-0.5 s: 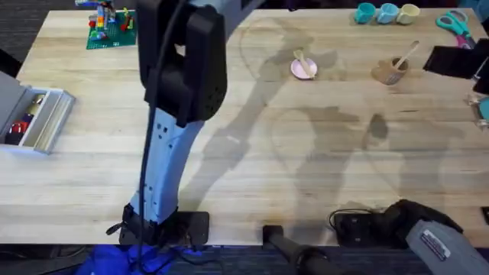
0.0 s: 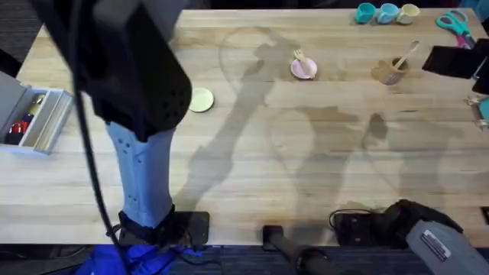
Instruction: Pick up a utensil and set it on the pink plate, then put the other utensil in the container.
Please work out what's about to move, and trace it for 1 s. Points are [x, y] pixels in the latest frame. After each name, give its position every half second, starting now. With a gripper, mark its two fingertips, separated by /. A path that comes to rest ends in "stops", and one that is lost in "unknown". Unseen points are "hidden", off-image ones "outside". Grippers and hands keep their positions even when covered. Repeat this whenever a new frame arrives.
robot's right gripper: [435, 58]/[487, 67] [408, 63]/[457, 68] [371, 67]/[415, 61]

